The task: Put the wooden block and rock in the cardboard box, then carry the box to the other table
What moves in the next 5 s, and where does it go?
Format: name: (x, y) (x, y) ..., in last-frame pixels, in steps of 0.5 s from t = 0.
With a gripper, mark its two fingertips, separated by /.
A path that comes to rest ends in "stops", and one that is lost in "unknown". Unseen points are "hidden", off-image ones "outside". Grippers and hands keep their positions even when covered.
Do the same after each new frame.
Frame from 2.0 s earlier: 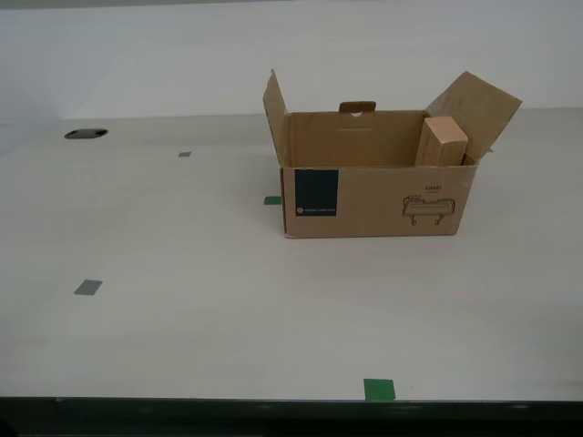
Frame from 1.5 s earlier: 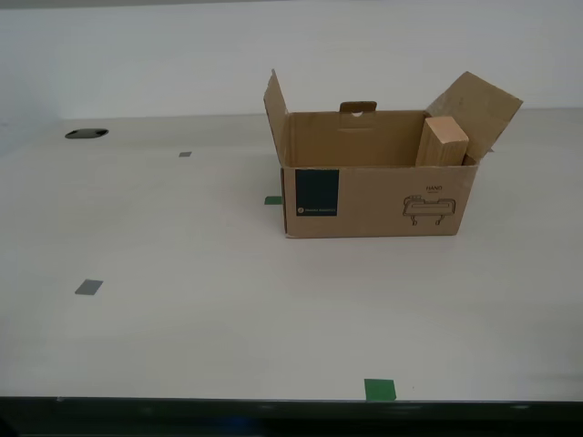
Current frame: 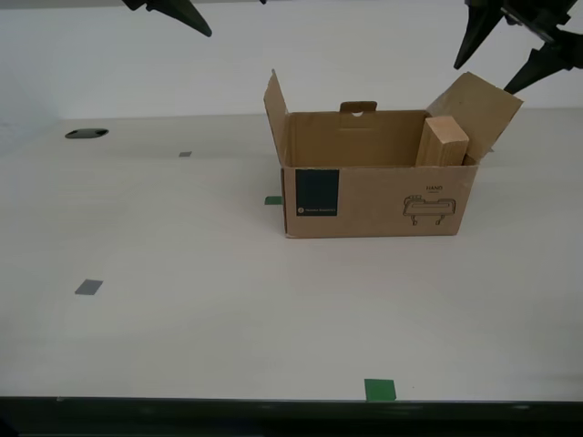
left gripper: (210, 36)/(264, 4) (246, 80)/(299, 51) (268, 110)/(320, 84) (264, 114)/(317, 91) (261, 117)/(314, 98) (262, 126)/(313, 108) stops
right gripper: (455, 68)/(500, 94) (453, 74)/(498, 98) (451, 83)/(497, 106) (447, 98)/(496, 121) (444, 114)/(495, 136) (442, 113)/(493, 134) (441, 113)/(492, 134) stops

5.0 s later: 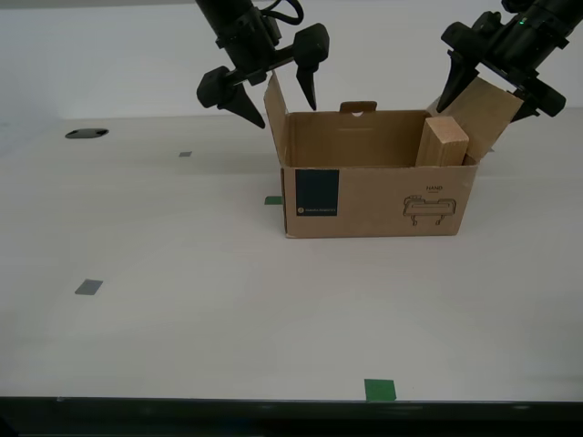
open cardboard box: (381, 167) (381, 167) (381, 167) (385, 165) (389, 163) (393, 161) (395, 109) (396, 55) (394, 27) (386, 40) (382, 43)
wooden block: (436, 165) (436, 165) (436, 165) (441, 161) (445, 158) (450, 155) (456, 98) (462, 40) (472, 10) (482, 27) (481, 35)
left gripper: (264, 127)/(315, 110) (269, 127)/(309, 112) (281, 122)/(298, 116) (284, 122)/(297, 117) (287, 121)/(296, 118) (290, 121)/(295, 119) outside outside outside outside outside
right gripper: (437, 112)/(488, 133) (443, 116)/(481, 130) (450, 118)/(465, 125) (452, 114)/(464, 119) (455, 109)/(463, 113) (457, 105)/(462, 108) outside outside outside outside outside

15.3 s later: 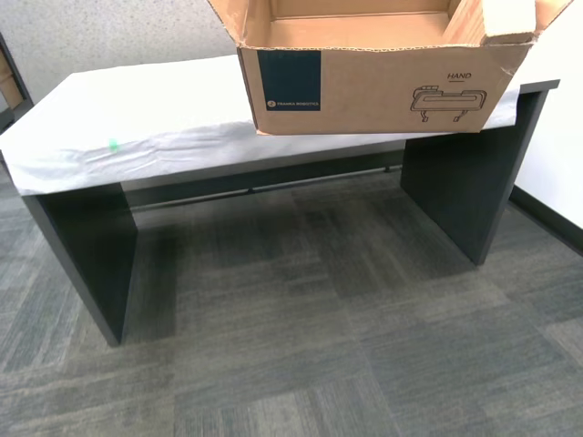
open cardboard box: (375, 46) (375, 48) (374, 48) (373, 50) (373, 51) (374, 51) (374, 52) (372, 52) (370, 54) (369, 54) (367, 63)
wooden block: (474, 37) (474, 38) (473, 39) (472, 40) (472, 40) (474, 41) (474, 41) (477, 43) (480, 46) (477, 46) (467, 54)

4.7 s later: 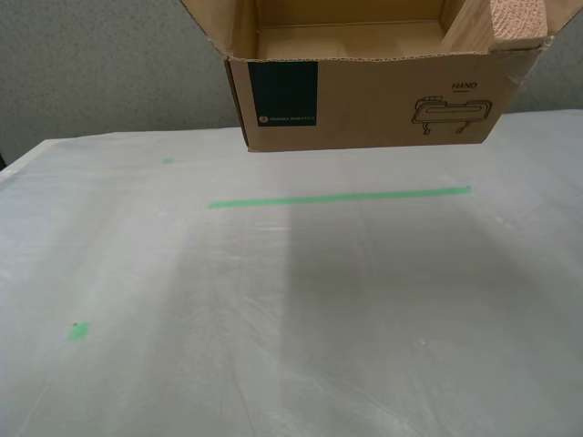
open cardboard box: (369, 54) (365, 74) (356, 110) (349, 130) (344, 137) (342, 137) (342, 138) (349, 142) (358, 147) stops
wooden block: (476, 46) (460, 65) (436, 107) (423, 129) (416, 135) (414, 135) (414, 134) (411, 138) (395, 152) (373, 164) (370, 164)
left gripper: outside (244, 31)/(249, 28) (247, 58)/(251, 56) (248, 81)/(253, 80) (248, 90)/(252, 88) (247, 89)/(252, 87) (246, 88)/(252, 86) (242, 88)/(257, 83) (237, 89)/(268, 77) (230, 91)/(276, 73) (227, 93)/(280, 72)
right gripper: outside (466, 3)/(471, 5) (450, 43)/(454, 45) (431, 76)/(436, 78) (421, 86)/(426, 87) (420, 86)/(424, 87) (420, 86)/(425, 88) (424, 88)/(429, 90) (430, 90)/(435, 92) stops

